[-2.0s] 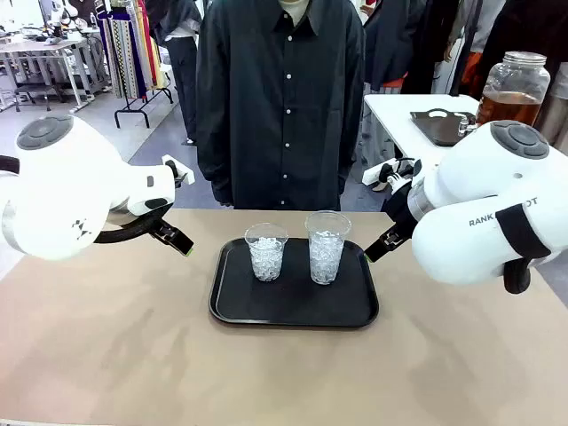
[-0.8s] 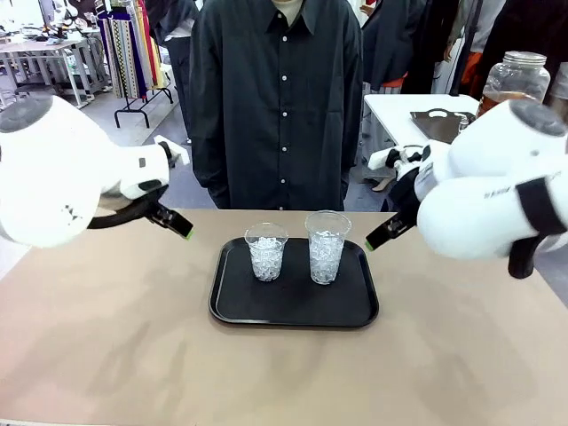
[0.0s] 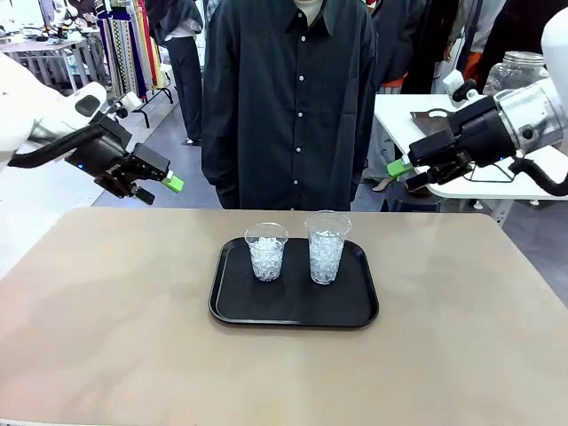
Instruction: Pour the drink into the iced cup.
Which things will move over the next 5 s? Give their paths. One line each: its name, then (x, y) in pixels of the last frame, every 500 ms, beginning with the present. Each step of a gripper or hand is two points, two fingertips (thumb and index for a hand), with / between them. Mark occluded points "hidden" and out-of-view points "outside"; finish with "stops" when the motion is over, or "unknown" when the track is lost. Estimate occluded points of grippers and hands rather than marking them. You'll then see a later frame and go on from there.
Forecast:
hand on the right: outside outside outside (350, 209)/(351, 217) (347, 209)/(349, 218) (342, 210)/(347, 219) (326, 202)/(324, 215) (310, 194)/(301, 210) (294, 185)/(279, 206) (290, 198)/(274, 219) (290, 202)/(275, 224)
robot's left gripper: (179, 187)/(155, 199) (178, 190)/(155, 205) (177, 186)/(155, 203) (172, 167)/(160, 199) (184, 171)/(179, 207) (179, 160)/(180, 198) stops
robot's right gripper: (407, 188)/(389, 172) (406, 200)/(389, 184) (409, 202)/(393, 181) (413, 197)/(410, 159) (411, 203)/(417, 160) (406, 204)/(412, 162) stops

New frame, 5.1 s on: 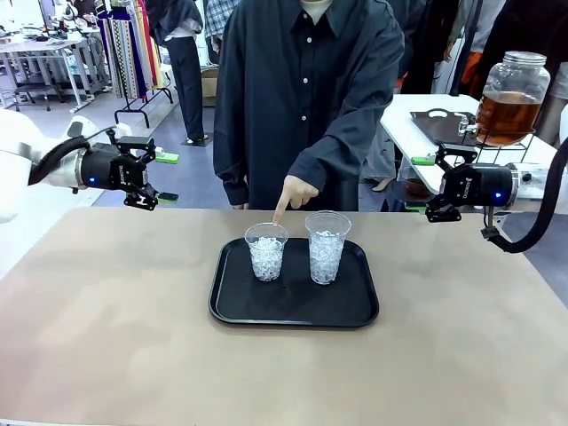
hand on the right: (290, 203)/(275, 225) (288, 200)/(274, 222) (288, 201)/(272, 223) (288, 201)/(273, 223) (288, 201)/(273, 223) (288, 201)/(272, 223) (286, 201)/(271, 223) (285, 202)/(270, 223) (297, 188)/(282, 207) (330, 195)/(326, 206) (342, 208)/(345, 215)
robot's left gripper: (178, 162)/(179, 197) (182, 167)/(186, 183) (182, 169)/(187, 184) (188, 196)/(194, 187) (193, 227)/(198, 202) (193, 226)/(198, 202) (207, 248)/(210, 223) (225, 249)/(226, 224) (232, 256)/(232, 232) (237, 262)/(238, 238) (241, 263)/(242, 239)

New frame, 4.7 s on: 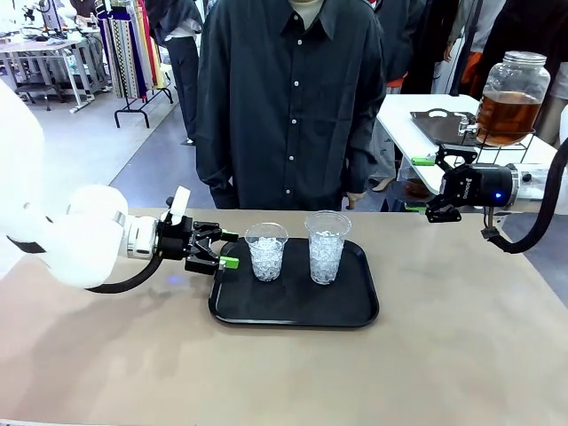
short clear plastic cup with ice: (266, 252) (266, 252) (266, 252) (266, 252) (266, 252) (266, 252) (266, 252) (268, 243) (270, 207) (271, 176) (271, 174)
hand on the right: (347, 206)/(350, 213) (339, 209)/(342, 217) (339, 210)/(342, 217) (339, 210)/(342, 217) outside outside outside outside outside (335, 210)/(343, 217) (324, 185)/(335, 195)
robot's left gripper: (238, 264)/(239, 239) (244, 261)/(245, 237) (253, 261)/(255, 236) (257, 262)/(259, 238) (263, 264)/(265, 241) (270, 265)/(272, 243) (276, 265)/(277, 244) (277, 260)/(278, 242) (281, 223)/(280, 206) (282, 178)/(281, 166) (282, 182)/(280, 171)

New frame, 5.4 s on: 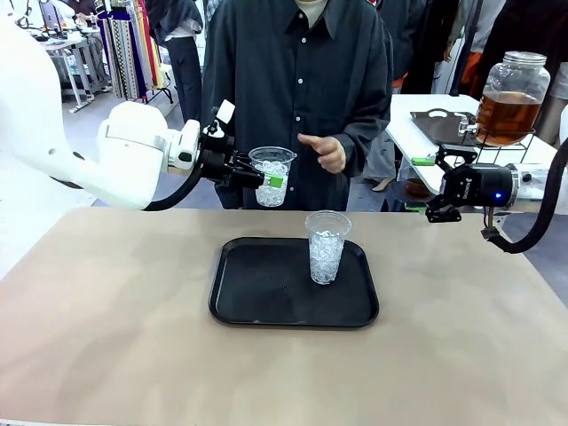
short clear plastic cup with ice: (272, 176) (272, 176) (271, 176) (271, 175) (270, 172) (270, 170) (272, 167) (274, 165) (273, 163) (292, 151) (350, 140)
hand on the left: outside (240, 215)/(234, 223) (243, 213)/(238, 222) (246, 211)/(242, 220) (243, 210)/(239, 219) (239, 208)/(236, 217) outside outside (233, 211)/(229, 219) outside (294, 212)/(289, 221)
hand on the right: (298, 136)/(318, 149) (268, 142)/(292, 154) (262, 150)/(280, 156) (260, 151)/(276, 154) (260, 149)/(276, 151) (259, 147)/(276, 148) (261, 146)/(275, 146) (263, 144)/(274, 146) (261, 141)/(276, 148) (281, 128)/(287, 132) (335, 122)/(353, 124)
robot's left gripper: (282, 182)/(280, 171) (282, 182)/(280, 171) (282, 182)/(280, 171) (282, 182)/(280, 170) (282, 182)/(280, 170) (280, 181)/(279, 169) (259, 192)/(259, 179) (216, 222)/(220, 203) (195, 236)/(199, 214) stops

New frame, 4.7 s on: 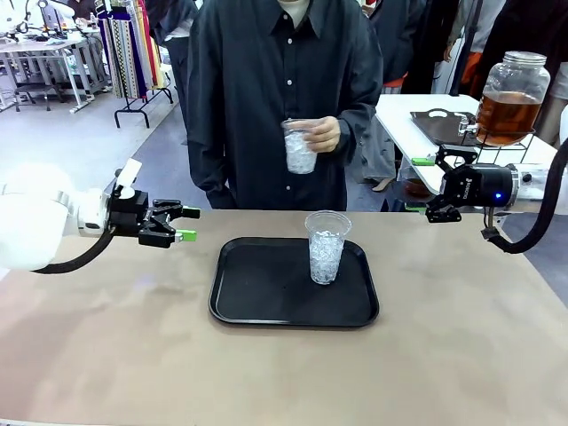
short clear plastic cup with ice: (300, 146) (383, 137) (428, 156) (446, 154) (454, 153) (455, 154) (455, 154) (455, 153) (454, 152) (453, 151) (450, 144)
hand on the left: outside (294, 212)/(289, 221) (392, 154)/(394, 169) (451, 121)/(454, 128) (479, 109)/(482, 113) (484, 110)/(487, 114) (484, 111)/(487, 114) (483, 111)/(487, 114) (478, 111)/(482, 112) (472, 111)/(477, 110) (455, 120)/(459, 121)
hand on the right: (288, 123)/(292, 125) (367, 122)/(394, 122) (423, 138)/(449, 142) (439, 141)/(462, 139) (446, 143)/(468, 138) (447, 144)/(469, 139) (447, 144)/(469, 139) (447, 144)/(468, 139) (445, 143)/(467, 138) (444, 142)/(466, 137) (441, 135)/(463, 130)

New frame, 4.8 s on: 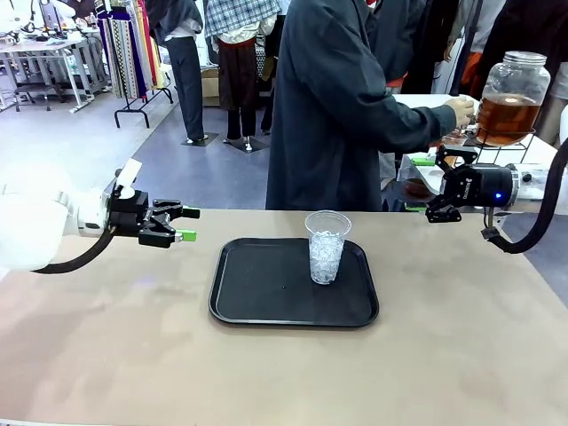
short clear plastic cup with ice: (451, 151) (449, 133) (448, 115) (448, 108) (449, 113) stops
hand on the left: (468, 108)/(473, 108) (437, 137)/(439, 140) (406, 165)/(405, 171) (382, 188)/(377, 196) (371, 199)/(366, 208) (367, 208)/(363, 216) (356, 210)/(351, 218) (351, 210)/(346, 220) (336, 209)/(330, 219) (301, 209)/(294, 218) (291, 194)/(293, 206)
hand on the right: (441, 142)/(463, 137) (441, 125)/(462, 120) (442, 107)/(460, 103) (443, 100)/(460, 97) (440, 102)/(453, 99) (426, 92)/(432, 90) outside outside (365, 200)/(366, 206) (359, 205)/(363, 210) (360, 209)/(365, 212)

